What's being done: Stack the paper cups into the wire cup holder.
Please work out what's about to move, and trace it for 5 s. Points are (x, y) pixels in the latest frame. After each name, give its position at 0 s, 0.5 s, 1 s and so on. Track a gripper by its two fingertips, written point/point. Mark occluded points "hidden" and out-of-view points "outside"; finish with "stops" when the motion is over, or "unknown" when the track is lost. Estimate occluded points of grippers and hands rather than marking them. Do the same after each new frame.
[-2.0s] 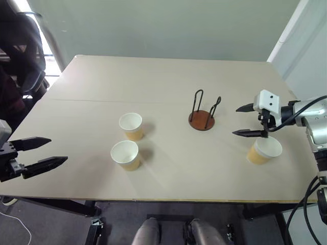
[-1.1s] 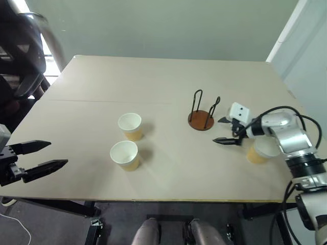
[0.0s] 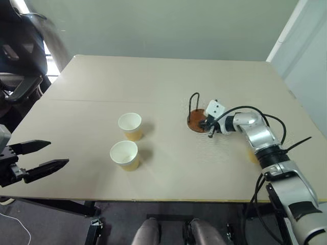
wire cup holder with wooden base: (201, 116) (186, 153) (182, 160) stops
yellow and white paper cup: (264, 151) hidden (264, 151) (264, 151) (264, 151) (264, 151) (264, 151) (264, 151) (257, 147) (242, 135) (230, 124)
left gripper: (51, 142)/(69, 160) (54, 140)/(72, 158) (64, 138)/(79, 158) (80, 137)/(91, 159) (96, 136)/(102, 160) (124, 136)/(129, 162) (137, 136)/(142, 162) (135, 135)/(141, 162) (130, 135)/(137, 163) (126, 136)/(134, 165) (123, 143)/(131, 171)
right gripper: (200, 122)/(198, 125) (188, 162)/(188, 165) (190, 162)/(193, 170) (202, 152)/(208, 167) (213, 141)/(222, 163) (245, 141)/(251, 166) (264, 143)/(267, 167) (262, 151)/(264, 167) (259, 151)/(258, 156) (248, 139)/(246, 144) (239, 127)/(236, 134)

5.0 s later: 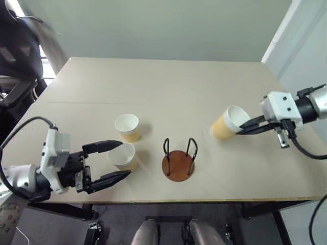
yellow and white paper cup: (230, 124) (202, 129) (183, 138) (183, 138) (179, 146) (176, 155) (174, 157) (177, 157) (177, 157) (179, 157) (181, 157)
yellow and white paper cup: (123, 157) (123, 157) (123, 157) (123, 157) (123, 157) (122, 158) (120, 161) (122, 160) (114, 161) (127, 143) (170, 120)
left gripper: (123, 143)/(131, 171) (126, 142)/(137, 170) (126, 142)/(137, 170) (126, 143)/(137, 171) (124, 143)/(137, 171) (119, 143)/(131, 171) (110, 148)/(120, 175) (111, 151)/(121, 177) (114, 155)/(124, 172) (126, 143)/(130, 147) (168, 119)/(170, 125)
right gripper: (239, 127)/(236, 134) (224, 129)/(218, 140) (197, 140)/(195, 149) (195, 142)/(193, 149) (187, 142)/(191, 153) (196, 138)/(204, 155) (230, 135)/(232, 151) (235, 134)/(234, 152) (232, 135)/(231, 152) (232, 136)/(231, 155) (230, 135)/(228, 156)

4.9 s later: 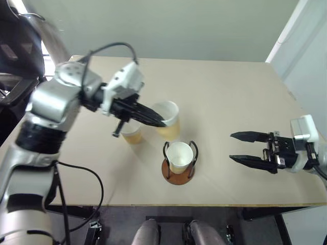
yellow and white paper cup: (166, 120) (184, 117) (186, 131) (186, 139) (184, 145) (182, 151) (184, 152) stops
yellow and white paper cup: (130, 130) (134, 129) (135, 128) (136, 128) (134, 129) (132, 130) (135, 129) (134, 129) (158, 103) (185, 127) (186, 129)
left gripper: (164, 119)/(166, 126) (182, 115)/(184, 122) (184, 129)/(186, 136) (183, 134)/(183, 142) (176, 120)/(172, 134) (169, 106)/(162, 127) (143, 122)/(140, 140) (136, 132)/(135, 139) (153, 104)/(154, 109) (180, 125)/(180, 130) (181, 127)/(182, 132)
right gripper: (230, 135)/(229, 156) (229, 135)/(226, 156) (233, 139)/(229, 158) (235, 141)/(231, 160) (236, 140)/(232, 159) (237, 139)/(233, 159) (238, 132)/(234, 151) (238, 131)/(235, 150) (239, 133)/(235, 152) (241, 139)/(238, 158) (244, 142)/(241, 161)

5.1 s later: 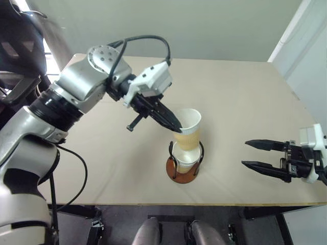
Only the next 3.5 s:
wire cup holder with wooden base: (183, 162) (183, 162) (183, 162) (183, 162) (183, 162) (177, 162) (178, 161) (176, 158)
yellow and white paper cup: (185, 156) (185, 156) (185, 156) (185, 156) (185, 156) (177, 156) (178, 155) (176, 152)
yellow and white paper cup: (185, 152) (185, 152) (185, 152) (185, 152) (185, 152) (177, 152) (178, 151) (176, 149)
yellow and white paper cup: (186, 129) (188, 129) (187, 138) (184, 140) (185, 147) (177, 149) (178, 148) (176, 145)
left gripper: (181, 127)/(182, 132) (183, 127)/(183, 132) (181, 137)/(181, 142) (180, 138)/(180, 143) (194, 119)/(181, 142) (133, 110)/(134, 134) (80, 127)/(99, 138) (71, 135)/(92, 142)
right gripper: (245, 142)/(241, 162) (245, 146)/(241, 164) (245, 145)/(241, 164) (245, 147)/(241, 165) (241, 145)/(237, 164) (230, 138)/(229, 155) (220, 131)/(220, 146) (216, 127)/(216, 141)

